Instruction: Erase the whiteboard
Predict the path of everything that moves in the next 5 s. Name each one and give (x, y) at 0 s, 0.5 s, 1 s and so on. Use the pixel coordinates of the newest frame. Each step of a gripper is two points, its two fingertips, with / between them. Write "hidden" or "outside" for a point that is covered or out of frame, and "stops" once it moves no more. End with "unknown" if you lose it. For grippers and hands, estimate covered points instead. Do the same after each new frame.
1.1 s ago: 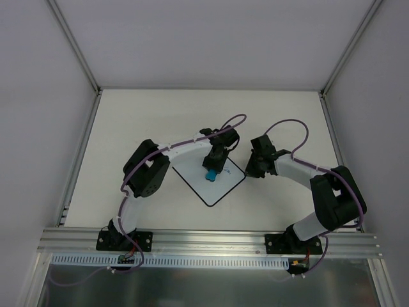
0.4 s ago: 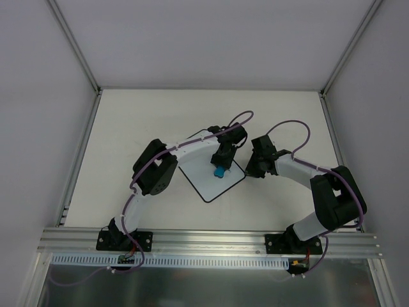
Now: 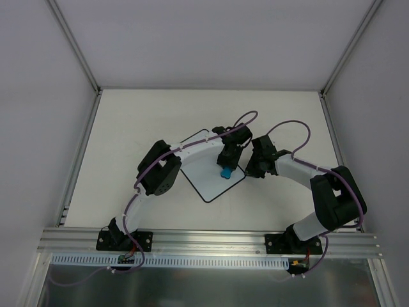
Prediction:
blue eraser: (227, 171) (225, 171) (216, 166) (219, 167) (221, 172) (214, 177) (197, 178) (164, 161) (147, 152) stops
robot's left gripper: (226, 169)/(232, 171) (224, 169)/(229, 170) (209, 162)/(215, 163) (219, 165)/(225, 167) (224, 171)/(230, 172) (211, 175)/(217, 176) (195, 176)/(201, 177) (161, 158)/(167, 158) (142, 150)/(148, 148) (134, 152)/(154, 146) (103, 104)/(130, 96)
robot's right gripper: (246, 174)/(246, 174) (246, 174)/(246, 174) (243, 173)/(243, 173) (242, 173)/(242, 173) (242, 173)/(242, 173) (242, 173)/(242, 173) (241, 173)/(241, 173) (242, 170)/(250, 174) (252, 161)/(273, 167) (276, 149)/(300, 154) (313, 120)/(346, 124)

